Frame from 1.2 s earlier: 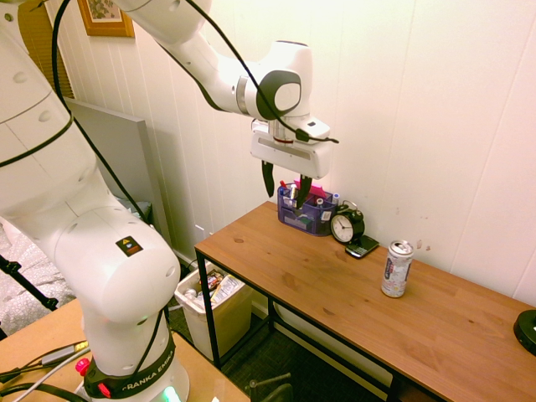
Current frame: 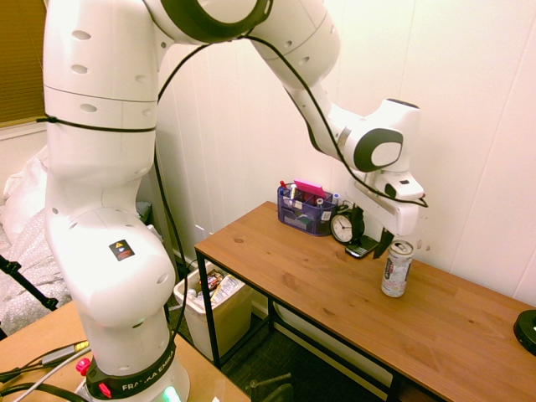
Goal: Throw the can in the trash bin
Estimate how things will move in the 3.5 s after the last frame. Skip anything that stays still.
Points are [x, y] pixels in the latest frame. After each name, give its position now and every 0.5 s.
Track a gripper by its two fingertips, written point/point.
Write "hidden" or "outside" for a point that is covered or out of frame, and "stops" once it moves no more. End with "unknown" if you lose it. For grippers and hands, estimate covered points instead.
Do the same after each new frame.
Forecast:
white drink can: [397, 269] [401, 267] [403, 267] [396, 261] [368, 236] [281, 198] [203, 171] [195, 169]
gripper: [376, 255]/[357, 237] [405, 263]/[386, 244] [412, 266]/[393, 247] [408, 266]/[396, 254] [400, 251]/[390, 243] [290, 205]/[280, 200] [188, 159]/[179, 157] [199, 168]/[190, 165]

